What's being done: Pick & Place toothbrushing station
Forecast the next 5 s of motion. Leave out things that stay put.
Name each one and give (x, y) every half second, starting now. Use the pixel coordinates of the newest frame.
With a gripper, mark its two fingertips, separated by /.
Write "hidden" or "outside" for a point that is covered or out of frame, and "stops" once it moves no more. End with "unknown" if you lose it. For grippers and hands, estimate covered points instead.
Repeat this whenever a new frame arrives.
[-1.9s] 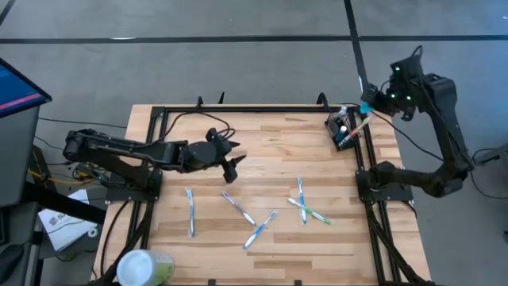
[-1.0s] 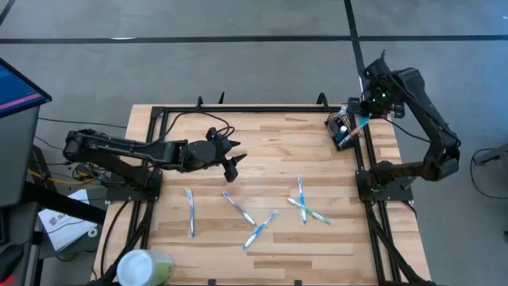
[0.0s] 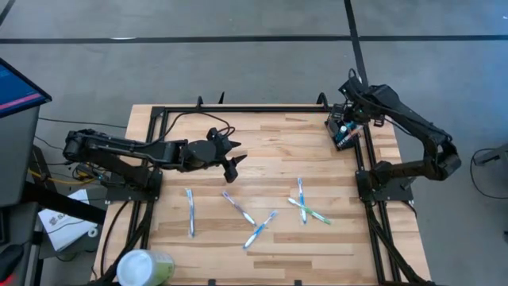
teal toothbrush: (348, 123) (346, 126) (345, 127) (343, 127) (342, 126) (342, 126) (341, 126) (340, 127) stops
robot's right gripper: (349, 120)/(353, 121) (350, 126)/(354, 127) (348, 127)/(352, 128) (346, 127)/(350, 129) (345, 127)/(350, 128) (344, 124)/(348, 126) (344, 127)/(347, 129) (341, 130)/(345, 132) (341, 129)/(345, 131) stops

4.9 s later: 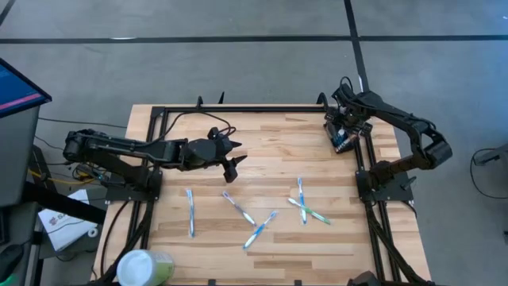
robot's right gripper: (337, 127)/(346, 131) (336, 128)/(345, 131) (336, 128)/(344, 131) (337, 126)/(345, 129) (337, 127)/(346, 129) (338, 119)/(346, 122) (337, 121)/(346, 123) (336, 115)/(345, 117) (334, 114)/(343, 115) (325, 100)/(333, 100) (308, 99)/(314, 97)

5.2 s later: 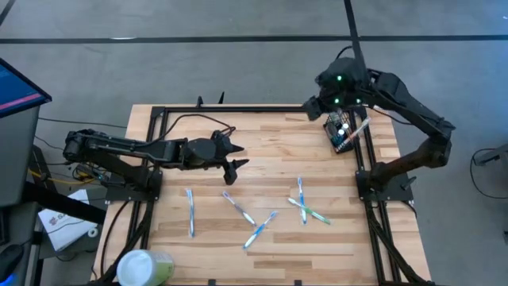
robot's left gripper: (244, 149)/(249, 160) (245, 159)/(250, 167) (236, 174)/(243, 178) (218, 190)/(227, 192) (188, 205)/(200, 205) (188, 210)/(200, 211) (187, 213)/(198, 214) (186, 223)/(197, 222) (187, 224)/(198, 223) (187, 224)/(197, 224) (193, 224)/(194, 224)
robot's right gripper: (301, 107)/(307, 104) (293, 133)/(296, 129) (296, 147)/(297, 142) (299, 174)/(299, 167) (301, 188)/(297, 183) (298, 179)/(295, 174) (298, 181)/(295, 177) (298, 182)/(295, 177) (296, 178)/(294, 174) stops

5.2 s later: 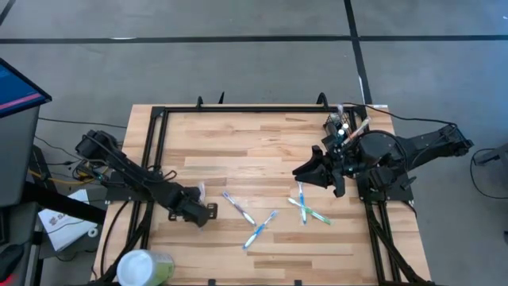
blue and white toothbrush: (202, 207) (211, 188) (225, 165) (232, 155) (233, 152) (235, 157) (234, 155) (235, 154) (236, 150) (236, 150) (241, 149)
robot's left gripper: (201, 219)/(202, 219) (213, 200)/(214, 200) (229, 178)/(229, 178) (235, 168)/(235, 169) (237, 166)/(237, 166) (238, 172)/(238, 172) (238, 170)/(238, 170) (239, 170)/(239, 170) (239, 165)/(239, 165) (240, 164)/(240, 164) (245, 164)/(245, 165)
robot's right gripper: (296, 178)/(294, 173) (294, 169)/(292, 166) (289, 144)/(288, 143) (278, 130)/(276, 129) (254, 136)/(253, 135) (239, 146)/(237, 144) (238, 145)/(238, 142) (237, 141)/(237, 139) stops

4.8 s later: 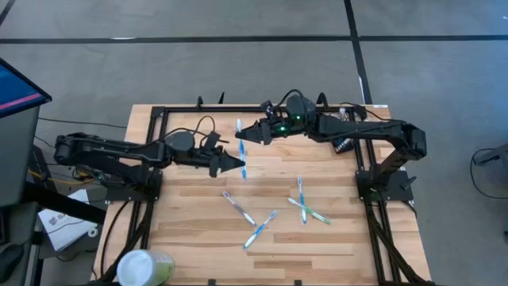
blue and white toothbrush: (241, 149) (241, 150) (241, 150) (245, 146) (265, 131) (298, 125) (330, 119) (355, 117) (359, 121) (356, 124) (355, 125)
robot's left gripper: (245, 164)/(245, 164) (245, 164)/(245, 164) (245, 164)/(245, 164) (245, 163)/(245, 164) (236, 139)/(235, 144) (240, 142)/(240, 146) (240, 143)/(240, 146) (240, 143)/(241, 145) (246, 149)/(249, 151) stops
robot's right gripper: (236, 135)/(237, 134) (237, 140)/(237, 139) (237, 140)/(237, 139) (238, 139)/(238, 139) (264, 117)/(264, 117) (308, 101)/(308, 101) (336, 109)/(336, 109) (357, 109)/(357, 109) (362, 118)/(363, 118) stops

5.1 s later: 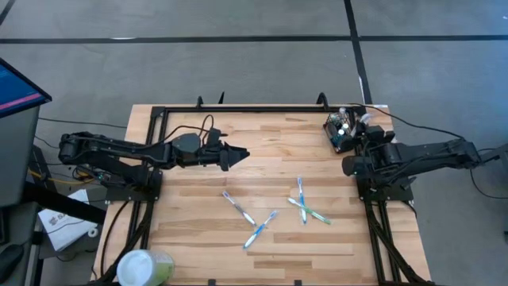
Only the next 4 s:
blue and white toothbrush: (355, 126) (353, 128) (352, 129) (348, 131) (346, 133) stops
robot's right gripper: (358, 120)/(358, 120) (354, 123)/(355, 123) (351, 128)/(352, 128) (351, 129)/(352, 129) (346, 130)/(347, 130) (345, 131)/(347, 131) (342, 133)/(348, 133) (338, 131)/(349, 132) (341, 135)/(352, 136)

